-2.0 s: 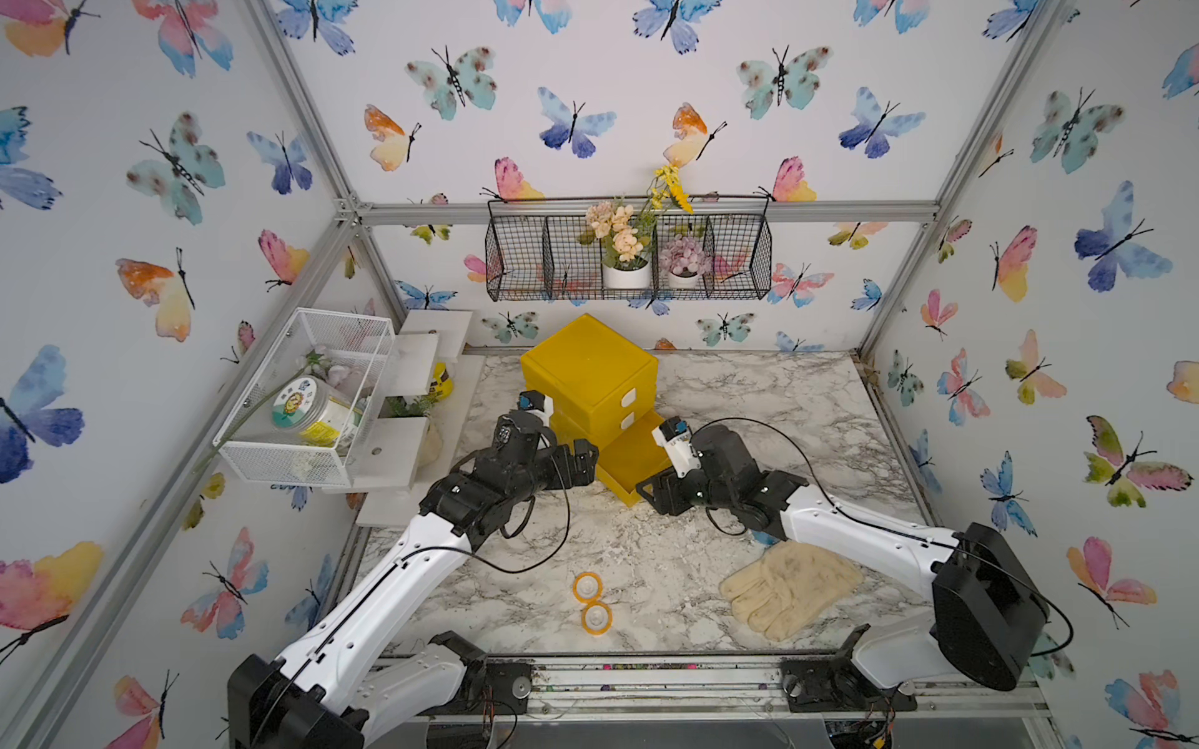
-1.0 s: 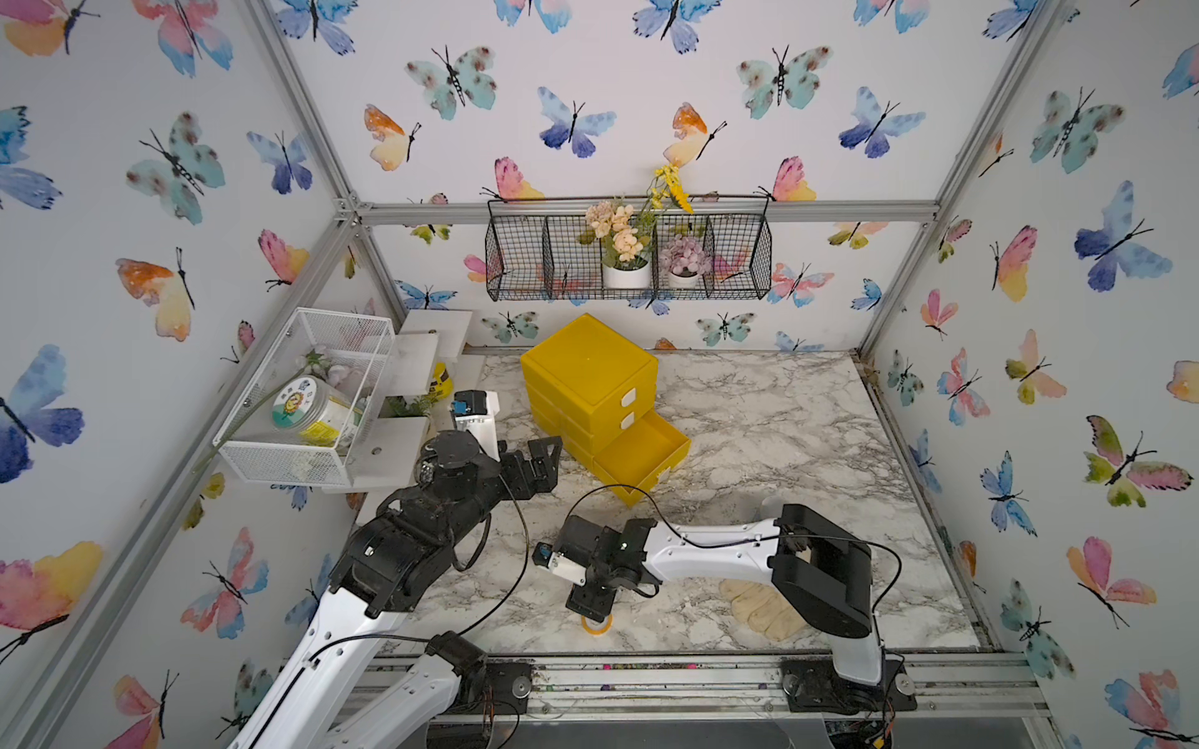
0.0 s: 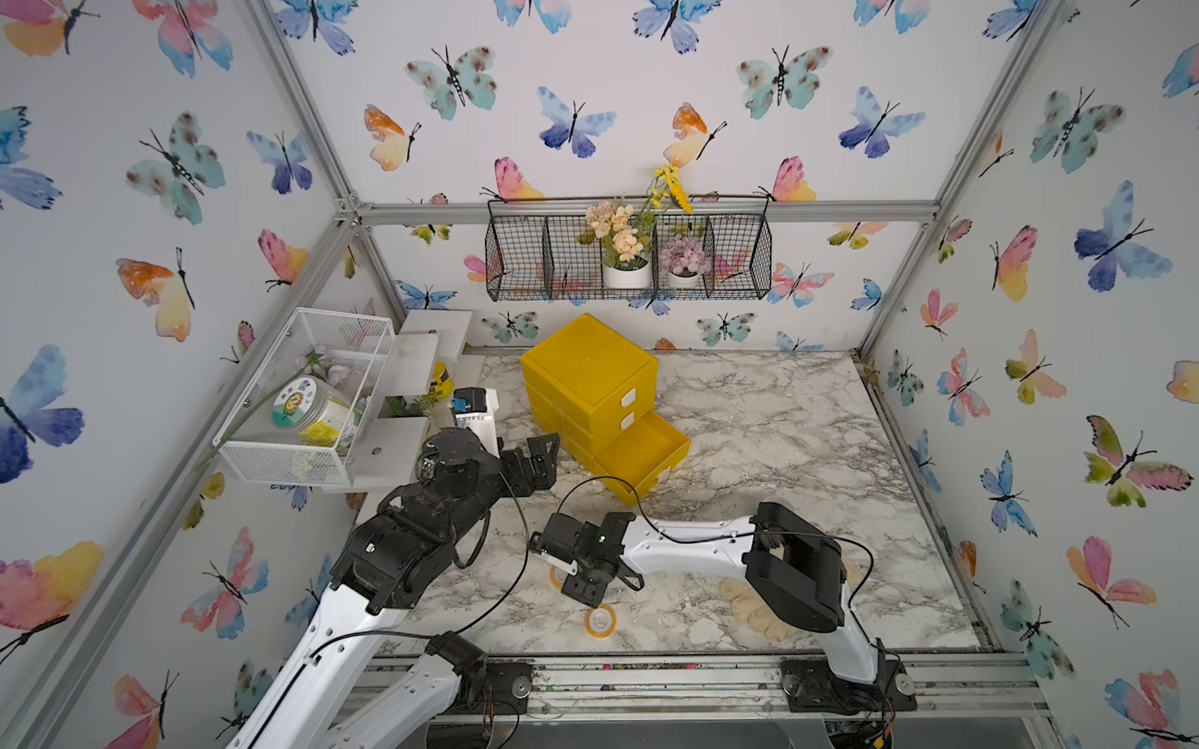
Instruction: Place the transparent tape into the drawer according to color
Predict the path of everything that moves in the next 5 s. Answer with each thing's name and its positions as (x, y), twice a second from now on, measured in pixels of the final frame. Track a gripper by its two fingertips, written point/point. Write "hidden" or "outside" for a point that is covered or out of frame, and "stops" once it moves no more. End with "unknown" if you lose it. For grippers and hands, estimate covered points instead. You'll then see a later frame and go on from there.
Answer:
yellow tape roll: (566, 577) (568, 569) (570, 561) (576, 554) hidden hidden hidden hidden hidden (614, 455) (622, 459)
robot's left gripper: (503, 442)/(557, 438) (503, 442)/(557, 438) (504, 442)/(558, 438) (506, 447)/(560, 444) (505, 446)/(560, 442) (499, 443)/(554, 439) (498, 444)/(553, 440) (501, 454)/(556, 450) (511, 475)/(563, 471) (535, 511)/(584, 508) (549, 522)/(597, 522)
robot's right gripper: (576, 589)/(589, 557) (557, 587)/(570, 555) (558, 582)/(568, 557) (598, 568)/(610, 548) (576, 562)/(594, 533) (567, 562)/(583, 536) (587, 565)/(602, 542) (605, 526)/(623, 507) (640, 441)/(662, 431) (636, 439)/(659, 429) (645, 441)/(670, 432)

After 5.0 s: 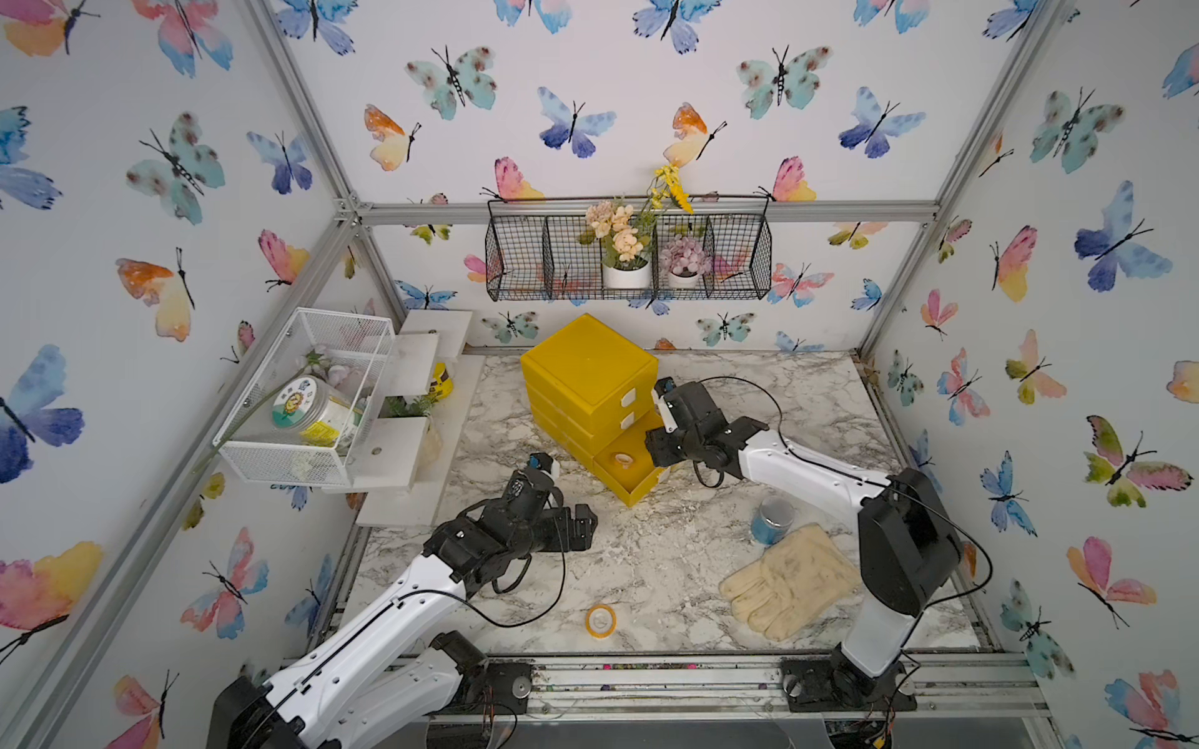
robot's left gripper: (549, 522)/(597, 522) (580, 567)/(628, 581) (582, 613)/(622, 635) (579, 617)/(613, 636) (583, 619)/(608, 634) (593, 593)/(619, 606) (603, 498)/(631, 504) (616, 472)/(642, 476) (617, 468)/(643, 471) (615, 469)/(646, 472) (617, 453)/(655, 456)
robot's right gripper: (645, 441)/(670, 432) (666, 469)/(692, 463) (670, 469)/(698, 462) (671, 466)/(700, 459) (677, 460)/(706, 453) (680, 458)/(710, 451) (691, 451)/(722, 447) (701, 448)/(733, 445) stops

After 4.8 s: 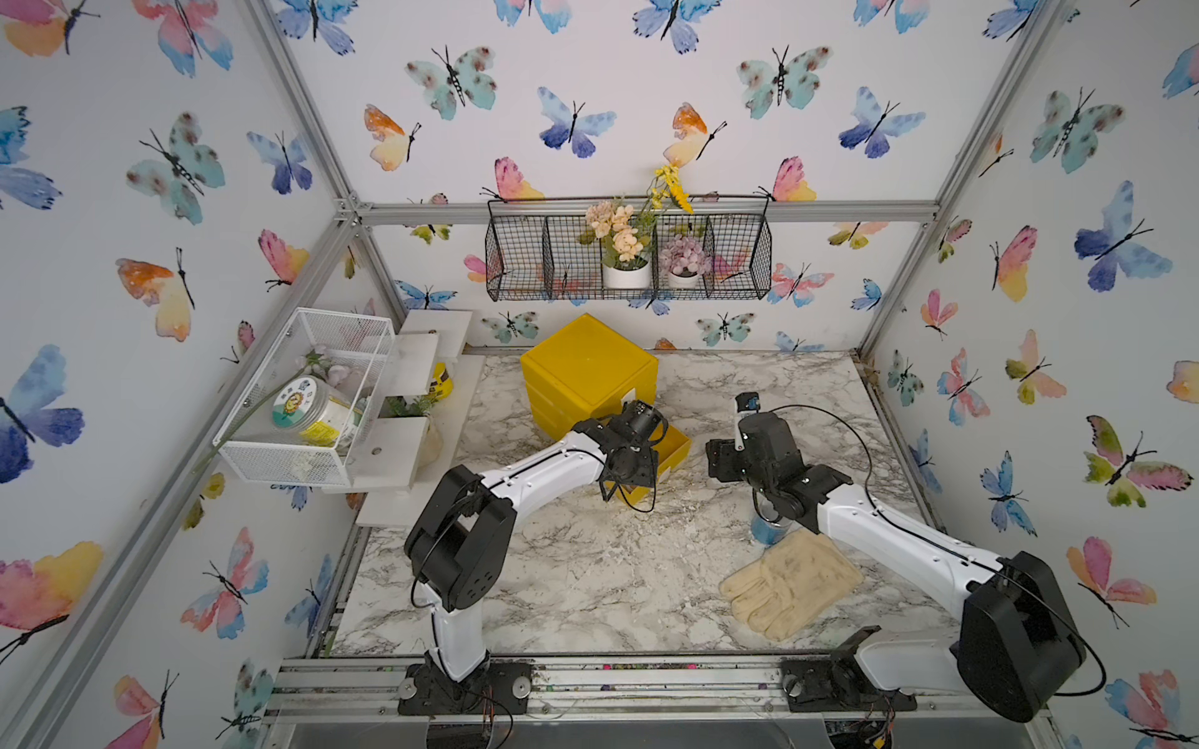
yellow tape roll: hidden (622, 477) (622, 477) (622, 477) (622, 477) (622, 477) (617, 472) (602, 458) hidden hidden hidden
yellow tape roll: hidden (633, 481) (633, 481) (633, 481) (633, 481) (633, 481) (628, 476) (608, 456) hidden hidden hidden
yellow drawer: (639, 459) (639, 459) (639, 459) (639, 459) (639, 459) (639, 459) (635, 454) (619, 439) (609, 431) stops
robot's left gripper: (616, 468)/(649, 472) (605, 440)/(648, 442) (551, 419)/(599, 409) (534, 391)/(579, 374) (547, 393)/(579, 381) (551, 396)/(577, 387) (554, 396)/(578, 387) (557, 396)/(580, 387) (558, 395)/(580, 386) (557, 396)/(584, 386) (568, 406)/(615, 399)
robot's right gripper: (708, 443)/(741, 441) (708, 443)/(741, 441) (701, 448)/(734, 447) (694, 456)/(725, 456) (690, 462)/(719, 462) (681, 475)/(705, 475) (657, 458)/(677, 459) (635, 438)/(652, 439) (618, 432)/(635, 434) (632, 441)/(653, 442) (673, 427)/(712, 427)

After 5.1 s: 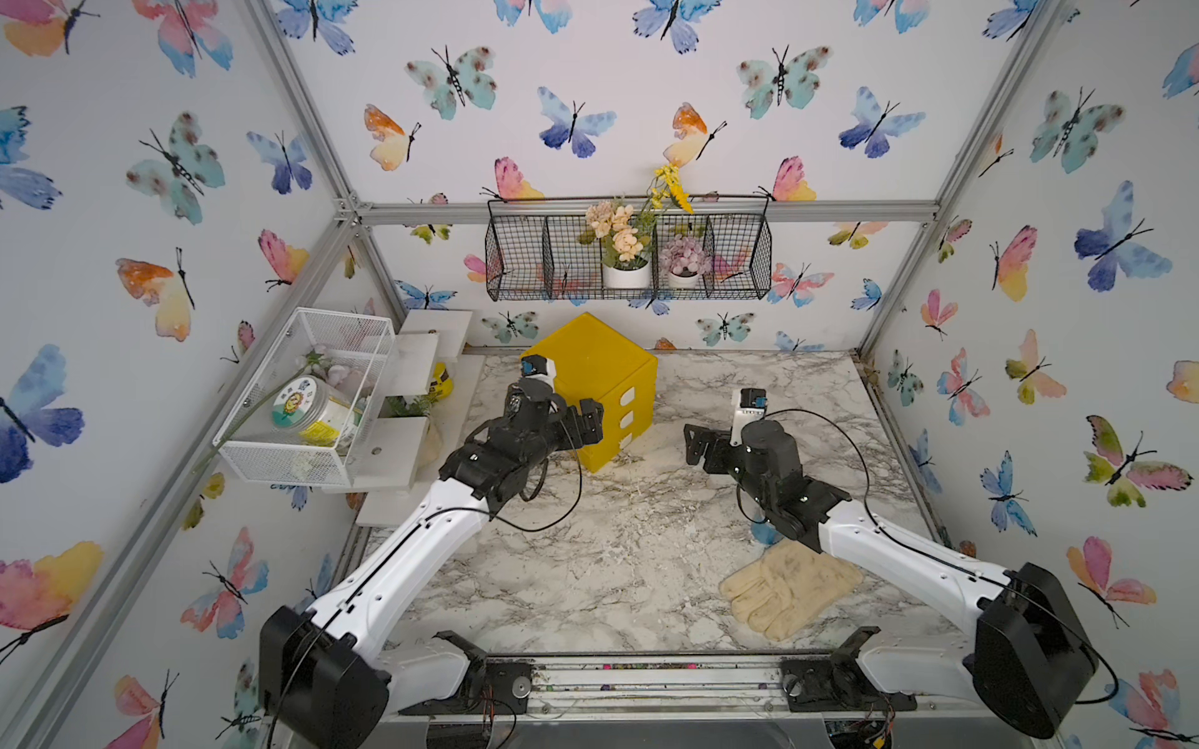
robot's left gripper: (552, 415)/(600, 408) (506, 450)/(557, 442) (454, 442)/(506, 431) (451, 473)/(501, 466) (461, 476)/(509, 472) (458, 467)/(506, 462) stops
robot's right gripper: (688, 426)/(730, 428) (716, 421)/(763, 428) (724, 423)/(774, 428) (727, 425)/(778, 431) (730, 422)/(781, 428) (793, 417)/(847, 423) (782, 451)/(829, 453) stops

